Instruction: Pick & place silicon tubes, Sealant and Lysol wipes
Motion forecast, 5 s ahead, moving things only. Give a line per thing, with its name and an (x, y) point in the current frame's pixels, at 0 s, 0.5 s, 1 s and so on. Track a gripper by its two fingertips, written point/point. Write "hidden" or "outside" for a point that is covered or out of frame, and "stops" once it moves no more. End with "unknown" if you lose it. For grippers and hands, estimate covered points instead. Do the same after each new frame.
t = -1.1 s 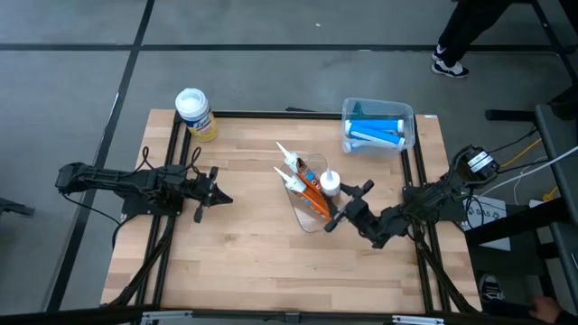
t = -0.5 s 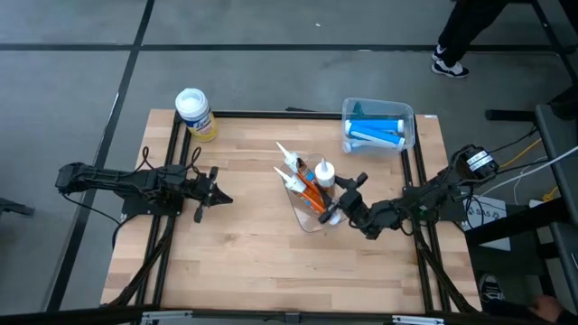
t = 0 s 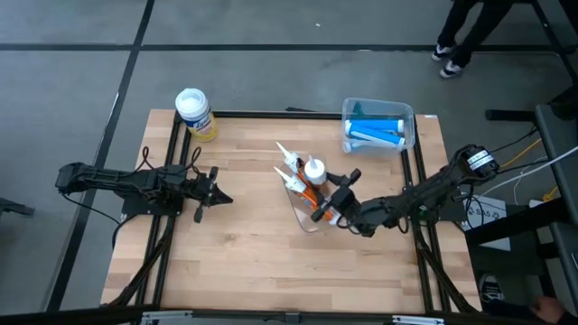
orange sealant tube with white nozzle: (319, 182) (312, 178) (307, 169) (311, 164) (317, 167) (311, 170) (307, 174) (310, 184) (314, 193) stops
robot's right gripper: (308, 180)/(318, 170) (300, 175)/(311, 164) (294, 167)/(303, 156) (306, 167)/(315, 157) (312, 172)/(321, 163) (305, 172)/(314, 163) (300, 178)/(309, 170) (305, 185)/(315, 175) (301, 194)/(313, 179) (307, 215)/(316, 197) (356, 268)/(342, 247)

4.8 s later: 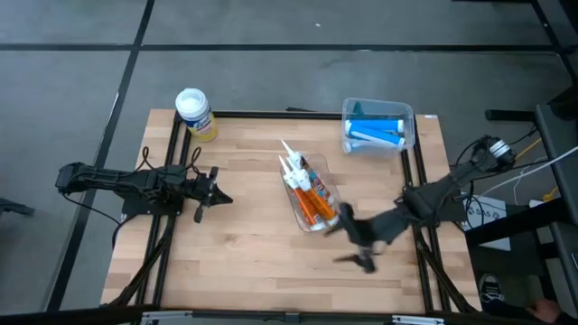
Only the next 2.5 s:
robot's right gripper: (328, 256)/(322, 231) (367, 254)/(355, 233) (379, 249)/(366, 229) (387, 242)/(375, 222) (378, 232)/(369, 211) (371, 221)/(364, 199)

